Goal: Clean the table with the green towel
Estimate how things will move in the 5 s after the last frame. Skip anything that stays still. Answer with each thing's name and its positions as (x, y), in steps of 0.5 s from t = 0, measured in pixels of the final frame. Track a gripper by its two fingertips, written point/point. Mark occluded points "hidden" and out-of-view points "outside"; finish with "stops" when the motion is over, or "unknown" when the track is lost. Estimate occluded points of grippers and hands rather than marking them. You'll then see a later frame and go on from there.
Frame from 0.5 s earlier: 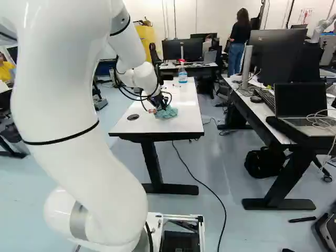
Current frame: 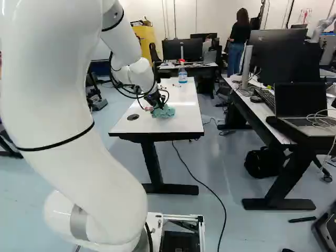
green towel: (163, 112) (157, 113) (151, 114) (143, 114) (136, 114) (132, 113) (130, 118) stops
robot's right gripper: (161, 110)/(164, 110) (157, 111)/(160, 111) (149, 112)/(152, 112) (142, 112)/(144, 112) (134, 112)/(137, 112) (129, 112)/(132, 112) (124, 112)/(136, 111) (119, 112)/(140, 110) (120, 112)/(140, 110) (121, 112)/(142, 110) (125, 112)/(146, 111)

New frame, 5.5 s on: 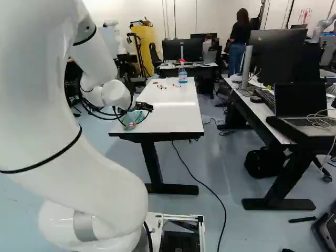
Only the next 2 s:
robot's right gripper: (131, 113)/(152, 112) (137, 115)/(158, 115) (141, 118)/(163, 117) (143, 120)/(166, 119) (143, 121)/(167, 121)

